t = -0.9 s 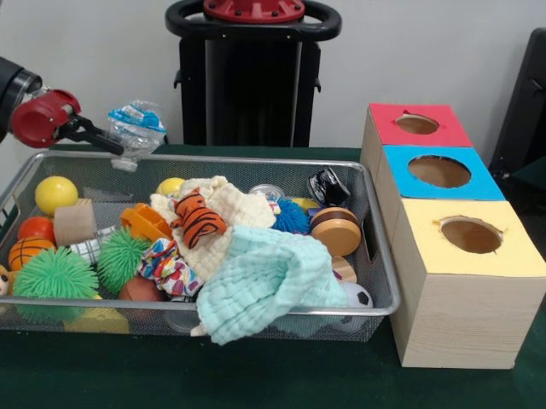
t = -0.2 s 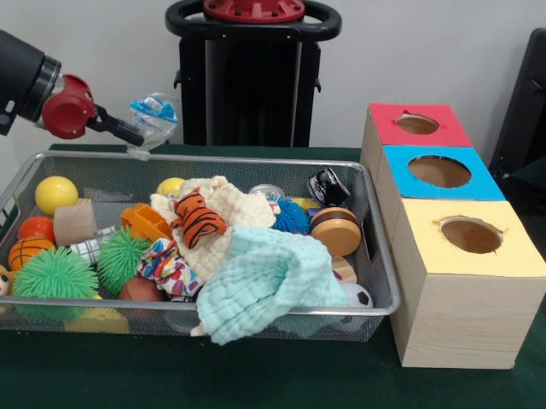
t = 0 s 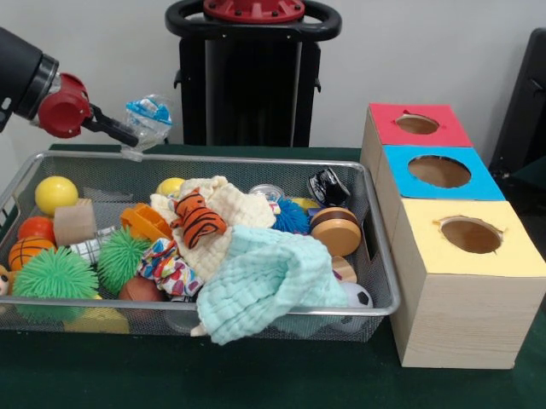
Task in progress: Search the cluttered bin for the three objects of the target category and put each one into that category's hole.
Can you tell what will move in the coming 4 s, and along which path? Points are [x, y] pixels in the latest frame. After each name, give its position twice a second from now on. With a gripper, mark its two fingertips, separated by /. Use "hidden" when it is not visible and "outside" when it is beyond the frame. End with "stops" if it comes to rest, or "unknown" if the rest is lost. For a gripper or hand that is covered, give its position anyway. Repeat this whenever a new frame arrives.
crushed clear plastic bottle: [147, 125] [134, 124] [135, 113] [166, 96] [200, 82] [239, 75] [266, 67] [320, 50] [365, 60]
gripper: [138, 138]/[140, 140] [125, 139]/[126, 141] [122, 124]/[123, 126] [154, 108]/[155, 109] [194, 90]/[196, 91] [234, 84]/[237, 85] [259, 74]/[262, 74] [314, 53]/[317, 53] [362, 63]/[366, 61]

